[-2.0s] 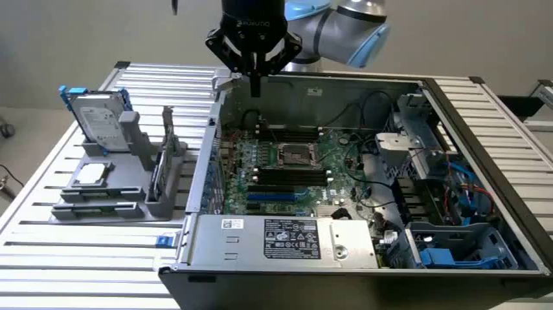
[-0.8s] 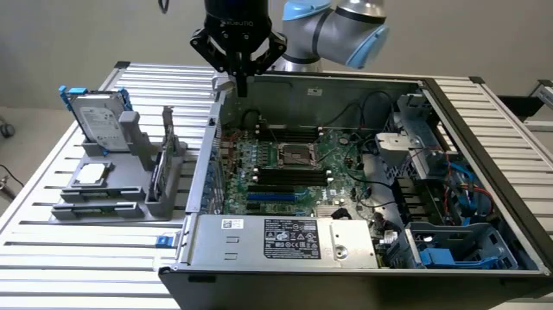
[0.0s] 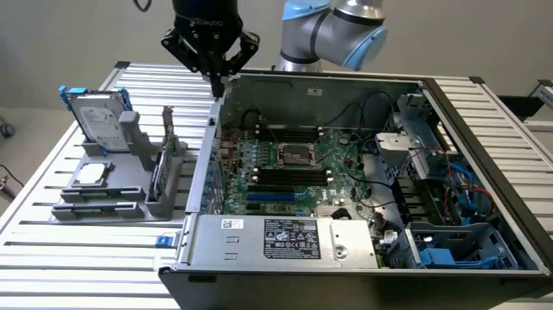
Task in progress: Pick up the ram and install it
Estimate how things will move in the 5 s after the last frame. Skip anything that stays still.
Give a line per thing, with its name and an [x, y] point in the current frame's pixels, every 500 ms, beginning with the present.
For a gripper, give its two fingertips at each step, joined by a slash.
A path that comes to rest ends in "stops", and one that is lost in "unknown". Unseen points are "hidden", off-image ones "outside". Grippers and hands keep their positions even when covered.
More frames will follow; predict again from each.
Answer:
gripper: [220, 93]/[220, 93] [205, 93]/[205, 93] [189, 95]/[189, 95] [174, 97]/[173, 97] [159, 100]/[159, 100] [149, 104]/[148, 104] [136, 108]/[136, 108] [121, 111]/[120, 111] [105, 115]/[104, 115] [89, 118]/[89, 118] [74, 122]/[73, 122]

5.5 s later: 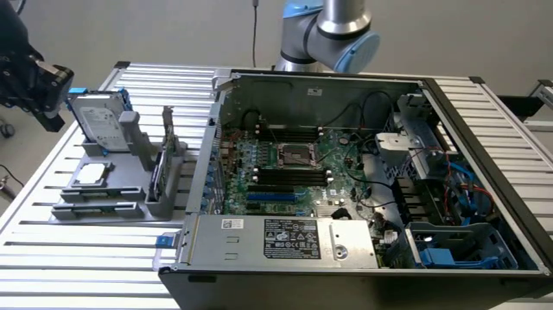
gripper: [59, 126]/[58, 126] [47, 130]/[47, 130] stops

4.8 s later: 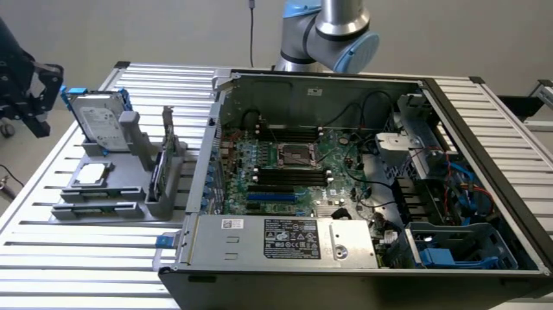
gripper: [46, 132]/[45, 132] [46, 133]/[45, 133] [45, 133]/[45, 133] [45, 134]/[45, 134] [45, 135]/[45, 135] [45, 136]/[45, 136] [45, 137]/[45, 137] [46, 139]/[45, 139] [46, 140]/[45, 141] stops

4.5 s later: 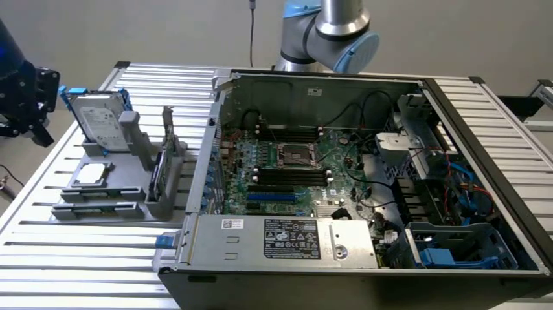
gripper: [46, 142]/[46, 142] [47, 144]/[47, 144] [48, 146]/[48, 147] [49, 149]/[49, 149] [50, 151]/[50, 151] [53, 153]/[53, 154] [59, 157]/[58, 159] [65, 155]/[58, 168] [68, 158]/[60, 173] [71, 161]/[63, 177] [73, 166]/[66, 180]

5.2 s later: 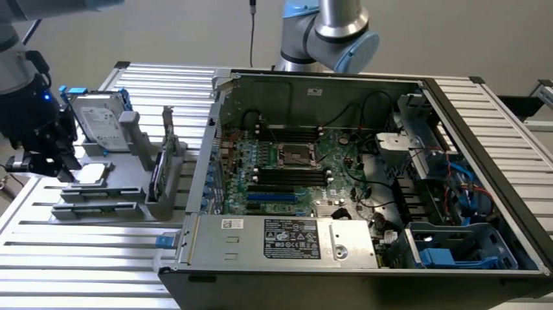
gripper: [74, 169]/[68, 180] [76, 173]/[71, 184] [79, 177]/[73, 188] [81, 181]/[76, 192] [84, 184]/[79, 195] [88, 189]/[83, 200] [91, 193]/[86, 205] [93, 198]/[89, 210] [96, 201]/[92, 213] stops

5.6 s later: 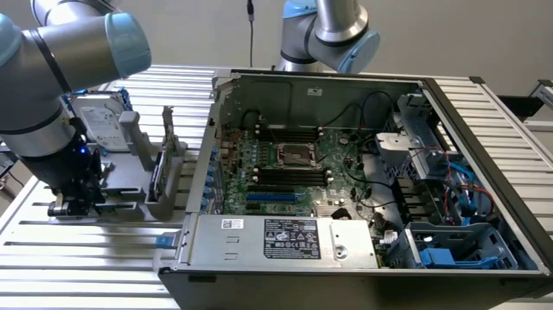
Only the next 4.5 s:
green RAM stick: [95, 209] [95, 209] [95, 209] [96, 208] [96, 208] [96, 208] [96, 207] [95, 206] [92, 202] [89, 198]
gripper: [98, 203]/[93, 215] [97, 206]/[95, 213] [97, 207]/[96, 211] [98, 208]/[97, 210] [98, 208]/[97, 210] [97, 208]/[97, 210] [97, 207]/[96, 209] [96, 206]/[95, 208] [94, 204]/[93, 206] [91, 199]/[90, 201]

